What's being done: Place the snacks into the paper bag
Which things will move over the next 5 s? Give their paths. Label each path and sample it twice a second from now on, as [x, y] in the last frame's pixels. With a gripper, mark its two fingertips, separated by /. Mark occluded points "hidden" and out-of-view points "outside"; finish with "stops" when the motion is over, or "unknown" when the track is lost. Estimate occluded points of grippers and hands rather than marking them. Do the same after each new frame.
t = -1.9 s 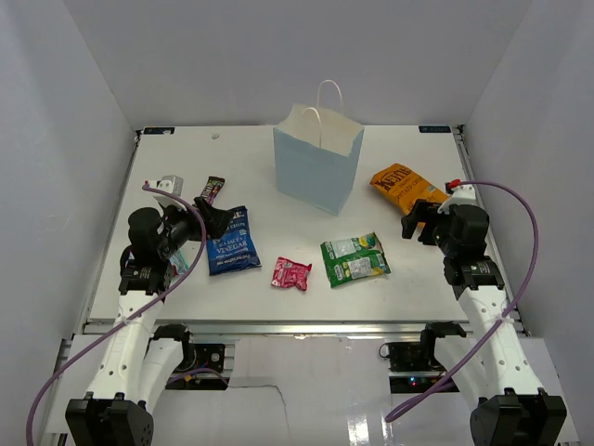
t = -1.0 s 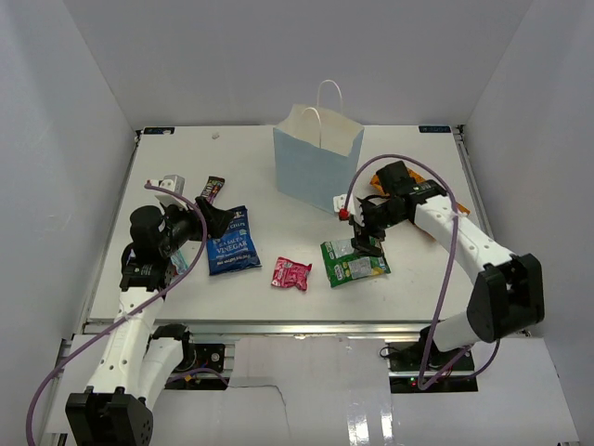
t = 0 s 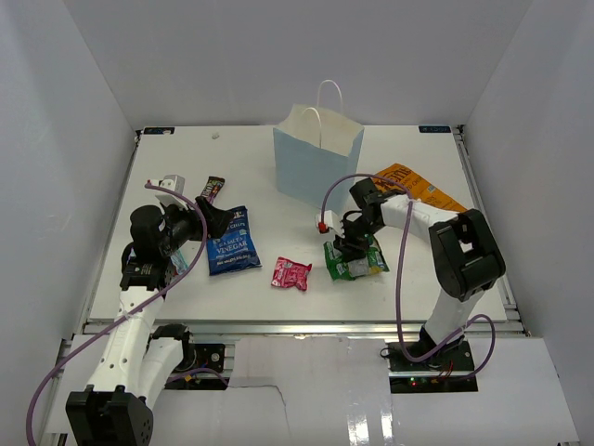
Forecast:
green snack packet: [355, 258] [355, 217] [357, 120] [338, 105] hidden hidden hidden hidden hidden hidden hidden
blue chip bag: [232, 242] [232, 242] [232, 242] [232, 242] [232, 242] [232, 242] [232, 242] [233, 242] [234, 242] [242, 241] [288, 236]
robot's left gripper: [208, 213]/[232, 213] [208, 213]/[232, 213] [208, 213]/[232, 213] [208, 213]/[232, 213] [208, 213]/[232, 213] [209, 213]/[233, 214] [210, 216]/[233, 215] [202, 239]/[224, 224] [206, 242]/[227, 231] [235, 232]/[236, 231] [283, 220]/[284, 219]
robot's right gripper: [343, 261]/[342, 251] [346, 242]/[346, 238] [364, 89]/[369, 85] [347, 88]/[351, 86] [332, 109]/[337, 106] [314, 125]/[333, 113] [335, 137]/[357, 117] [351, 262]/[362, 237] [353, 265]/[362, 237] [352, 272]/[358, 242] [335, 246]/[348, 229]

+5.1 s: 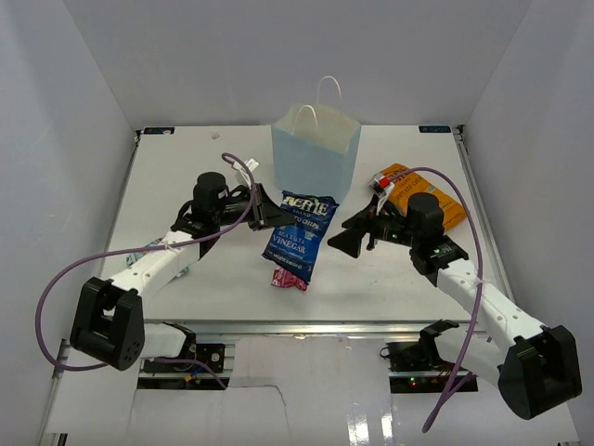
blue chip bag: [301, 235] [316, 234] [325, 227] [340, 191] [352, 101] [333, 96] [317, 119] [318, 164] stops
robot's left gripper: [293, 219]/[294, 219] [312, 219]/[312, 218] [310, 217]/[316, 215] [258, 191]/[278, 200] [241, 226]/[264, 235] [240, 224]/[263, 234] [240, 224]/[263, 235] [240, 224]/[264, 235] [234, 222]/[259, 230] stops
robot's right gripper: [328, 240]/[341, 224] [315, 238]/[324, 225] [323, 232]/[325, 227] [343, 193]/[347, 185] [358, 85]/[365, 79] [328, 101]/[334, 95] [315, 119]/[320, 111] [316, 135]/[329, 115] [361, 150]/[386, 122] [395, 218]/[418, 200] [396, 213]/[417, 195]

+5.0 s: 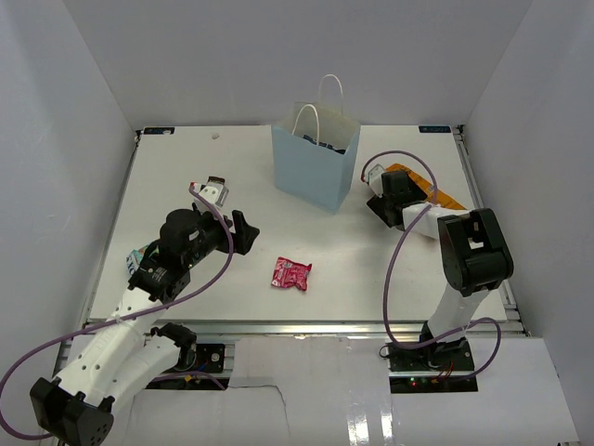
orange chip bag: [418, 199] [421, 198] [429, 173] [402, 136] [373, 89] [343, 86] [337, 82] [343, 82] [343, 86] [337, 91] [334, 87]
robot's left gripper: [233, 221]/[258, 229] [232, 221]/[257, 229] [232, 221]/[257, 229] [232, 221]/[257, 229] [233, 222]/[258, 230] [236, 224]/[260, 232] [238, 216]/[262, 227] [267, 150]/[289, 165] [291, 115]/[310, 136] [306, 90]/[323, 108] [311, 67]/[327, 81]
robot's right gripper: [396, 213]/[417, 195] [410, 202]/[411, 201] [427, 166]/[428, 166] [411, 131]/[411, 130] [393, 70]/[393, 70] [349, 71]/[349, 71] [347, 66]/[347, 66] [362, 61]/[362, 61] [354, 68]/[354, 68] [342, 77]/[342, 77] [337, 78]/[337, 78]

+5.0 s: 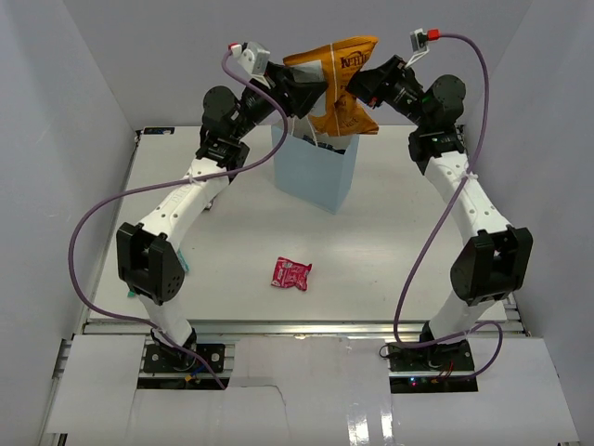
orange chip bag: [334, 86] [329, 88] [319, 102] [314, 109] [314, 117] [312, 134] [311, 138] stops
robot's left gripper: [310, 69]/[327, 82] [317, 60]/[333, 72] [308, 64]/[325, 75] [303, 69]/[320, 78] [302, 87]/[319, 95] [300, 96]/[317, 104] [293, 87]/[313, 96] [274, 77]/[298, 86] [235, 176]/[260, 183] [205, 250]/[228, 242] [209, 259]/[233, 256]
robot's right gripper: [338, 77]/[338, 77] [331, 78]/[331, 78] [322, 89]/[322, 89] [313, 98]/[320, 95] [320, 106]/[334, 97] [347, 132]/[366, 119] [346, 146]/[364, 132] [349, 160]/[366, 143] [341, 241]/[348, 211] [307, 284]/[315, 258] [289, 277]/[297, 256]

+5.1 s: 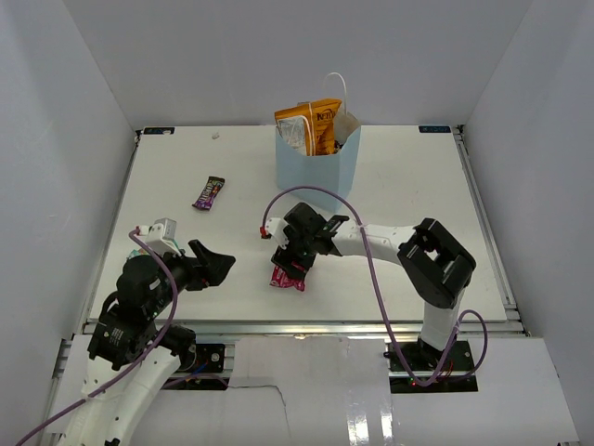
small red snack packet: [290, 275] [295, 275] [323, 223] [334, 141] [324, 127] hidden hidden hidden hidden hidden hidden
purple and brown candy packet: [209, 193] [209, 193] [209, 193] [209, 193] [209, 193] [209, 193] [209, 193] [209, 193] [209, 193] [214, 197] [244, 205]
robot's left gripper: [209, 259]/[233, 256] [210, 260]/[234, 258] [211, 260]/[235, 259] [212, 261]/[235, 260] [213, 261]/[236, 261] [215, 255]/[238, 251] [222, 190]/[248, 188] [206, 192]/[225, 197] [203, 187]/[215, 190] [216, 194]/[216, 194] [250, 183]/[250, 183]
robot's right gripper: [289, 277]/[296, 258] [296, 272]/[297, 271] [326, 226]/[326, 226] [334, 131]/[334, 130] [324, 131]/[325, 129] [327, 144]/[338, 124] [353, 233]/[360, 210] [357, 262]/[362, 239] [357, 260]/[362, 237] [358, 260]/[364, 237] [361, 272]/[359, 243]

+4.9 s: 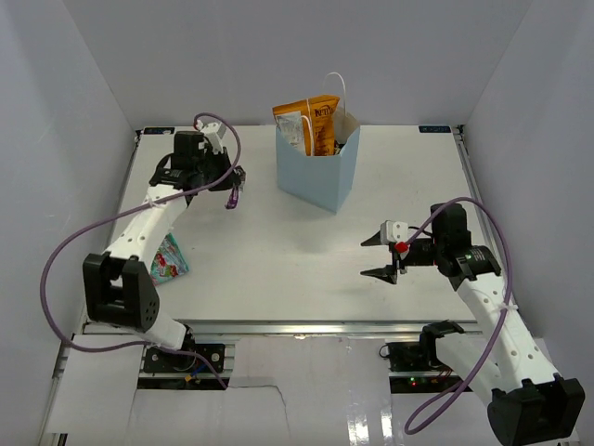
purple and brown candy packet: [236, 189] [264, 245] [287, 281] [304, 299] [314, 306] [317, 308] [322, 308] [331, 300] [333, 300] [337, 286] [334, 185]
robot's left gripper: [240, 181]/[240, 181] [278, 245]/[278, 245] [294, 275]/[294, 275] [313, 295]/[313, 295] [323, 303]/[323, 303] [326, 306]/[326, 306] [331, 304]/[331, 304] [341, 296]/[341, 296] [342, 296]/[342, 296] [323, 265]/[331, 281] [261, 242]/[284, 258]
robot's right gripper: [359, 271]/[360, 244] [358, 263]/[354, 233] [359, 273]/[353, 242] [363, 282]/[357, 251] [364, 287]/[358, 255] [365, 289]/[359, 257] [357, 293]/[349, 261] [349, 307]/[336, 279] [345, 297]/[343, 291] [350, 292]/[349, 287] [347, 182]/[348, 177]

